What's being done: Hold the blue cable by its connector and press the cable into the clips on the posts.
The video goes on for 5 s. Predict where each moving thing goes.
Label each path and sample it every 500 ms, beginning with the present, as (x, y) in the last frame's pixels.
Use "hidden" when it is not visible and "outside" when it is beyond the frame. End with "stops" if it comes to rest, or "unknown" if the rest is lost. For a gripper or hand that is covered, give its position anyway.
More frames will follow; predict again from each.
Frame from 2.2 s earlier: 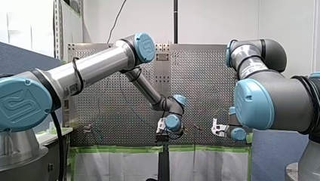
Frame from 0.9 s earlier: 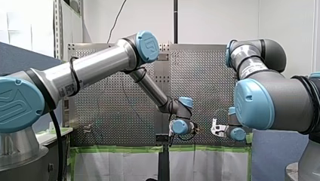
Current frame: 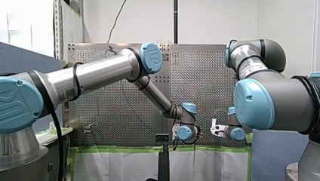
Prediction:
robot's left gripper: (198, 130) (199, 130) (198, 131) (198, 131) (198, 131) (198, 131) (197, 133) (196, 126) (198, 120) (195, 120) (190, 138)
robot's right gripper: (220, 129) (219, 129) (219, 129) (219, 129) (219, 130) (219, 130) (220, 131) (222, 135) (225, 134) (227, 132) (227, 137)

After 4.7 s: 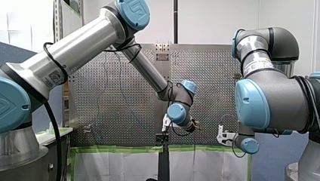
robot's left gripper: (192, 127) (191, 137) (190, 132) (182, 139) (184, 142) (185, 135) (187, 131) (186, 127) (180, 134) (181, 139) (183, 138)
robot's right gripper: (227, 136) (226, 136) (225, 135) (224, 135) (223, 135) (222, 134) (221, 134) stops

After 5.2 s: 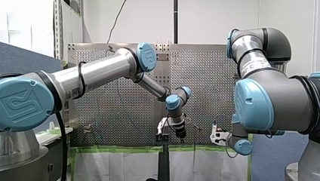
robot's left gripper: (183, 138) (182, 147) (182, 147) (180, 149) (178, 158) (177, 159) (180, 158) (179, 156) (176, 145) (180, 138) (178, 144)

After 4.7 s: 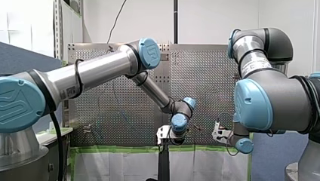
blue cable with connector: (122, 110) (125, 110) (128, 110) (129, 110) (131, 110) (132, 111) stops
robot's left gripper: (179, 140) (180, 143) (186, 138) (190, 132) (192, 130) (193, 125) (192, 126) (194, 127) (193, 127) (192, 132) (191, 134)
robot's right gripper: (221, 132) (224, 130) (225, 130) (229, 128) (229, 127) (229, 129) (228, 129) stops

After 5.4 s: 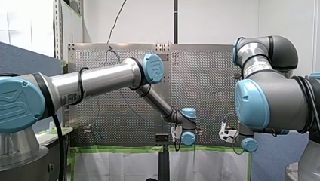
blue cable with connector: (134, 110) (134, 110) (134, 110) (135, 110) (136, 109) (138, 108) (140, 107) (142, 105) stops
robot's left gripper: (193, 126) (191, 132) (191, 132) (192, 130) (191, 128) (188, 135) (187, 133) (186, 127) (184, 127) (183, 125) (185, 124)
robot's right gripper: (228, 131) (227, 133) (227, 133) (228, 128) (229, 126) (228, 125) (228, 122) (228, 119) stops

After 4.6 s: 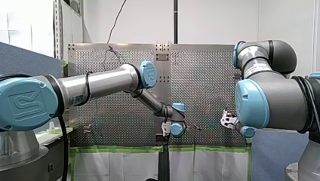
robot's left gripper: (183, 124) (186, 123) (187, 120) (186, 130) (190, 134) (194, 133) (196, 129) stops

